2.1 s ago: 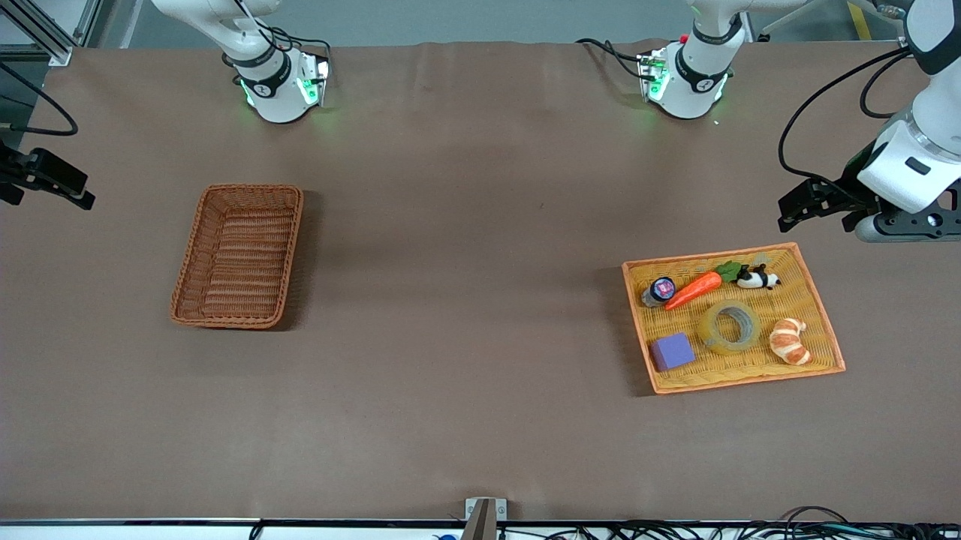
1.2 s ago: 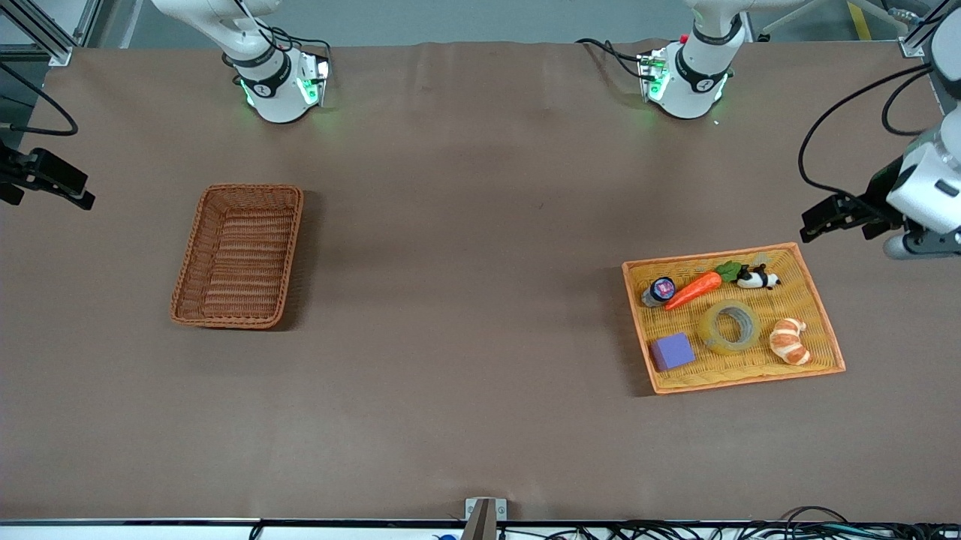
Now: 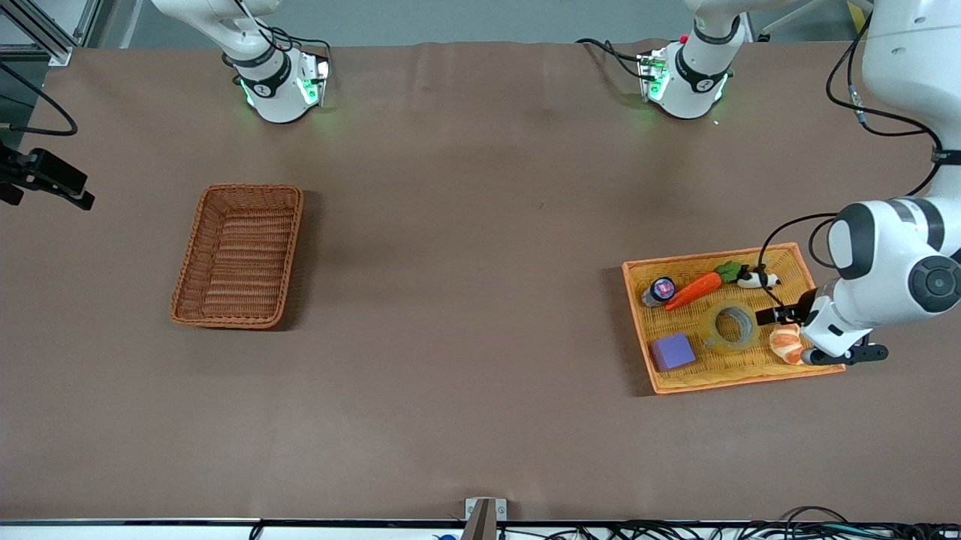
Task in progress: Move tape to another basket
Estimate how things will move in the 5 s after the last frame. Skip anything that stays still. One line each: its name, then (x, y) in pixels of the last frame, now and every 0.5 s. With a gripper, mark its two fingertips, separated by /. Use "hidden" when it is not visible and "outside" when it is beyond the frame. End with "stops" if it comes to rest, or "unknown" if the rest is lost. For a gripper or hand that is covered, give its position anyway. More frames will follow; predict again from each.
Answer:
yellowish tape roll: (731, 326) (731, 326) (731, 326) (731, 326) (731, 326) (727, 325) (681, 316) (556, 290) (458, 274) (416, 281) (407, 282)
robot's left gripper: (761, 321)/(802, 316) (733, 325)/(771, 322) (732, 324)/(764, 321) (736, 323)/(764, 321) (741, 323)/(751, 322) (745, 329)/(754, 329) (713, 329)/(724, 331) (570, 292)/(580, 296) (465, 268)/(475, 271) (429, 283)/(438, 286) (412, 278)/(430, 285)

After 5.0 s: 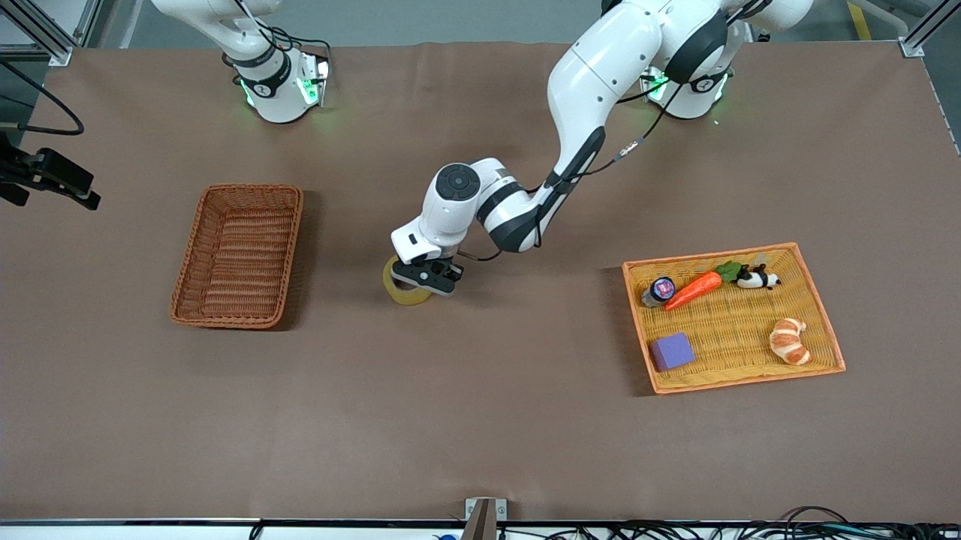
yellowish tape roll: (407, 282) (407, 282) (407, 282) (407, 282) (408, 282) (409, 282) (381, 289) (278, 263) (251, 248) stops
robot's left gripper: (413, 278)/(430, 284) (439, 279)/(483, 290) (582, 279)/(637, 281) (674, 272)/(730, 265) (752, 223)/(814, 221) (785, 214)/(848, 214) (776, 217)/(837, 216) (764, 202)/(826, 200) (768, 211)/(829, 208) (781, 208)/(842, 206) (788, 206)/(849, 202)
robot's right gripper: (28, 200)/(94, 204) (113, 231)/(173, 231) (289, 273)/(335, 273) (371, 281)/(411, 277) (370, 285)/(409, 280) (385, 290)/(399, 288) (367, 295)/(377, 296) (240, 268)/(252, 270) (224, 250)/(234, 251) (223, 251)/(233, 251) (212, 256)/(236, 256)

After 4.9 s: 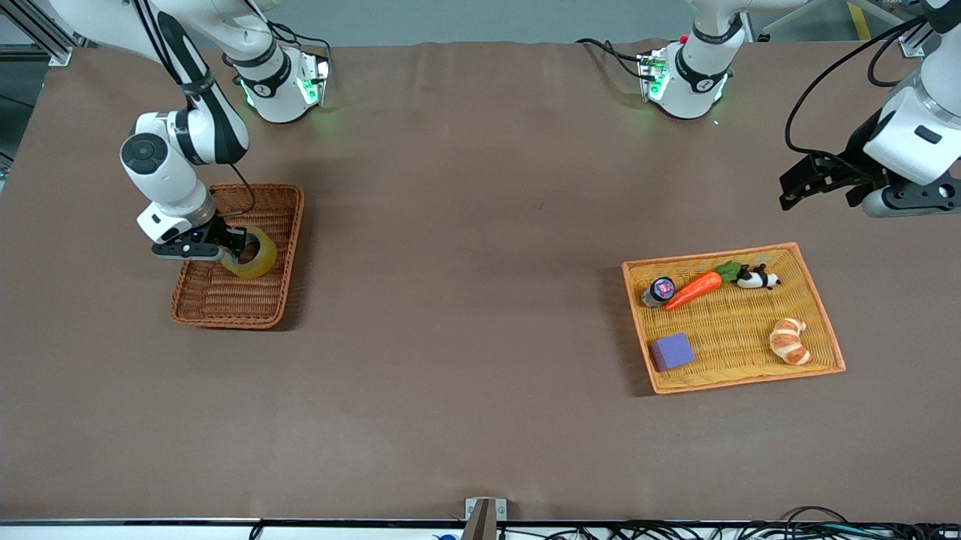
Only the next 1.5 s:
robot's right gripper: (218, 253)/(236, 254) (170, 271)/(215, 273) (118, 264)/(172, 270) (33, 198)/(95, 209)

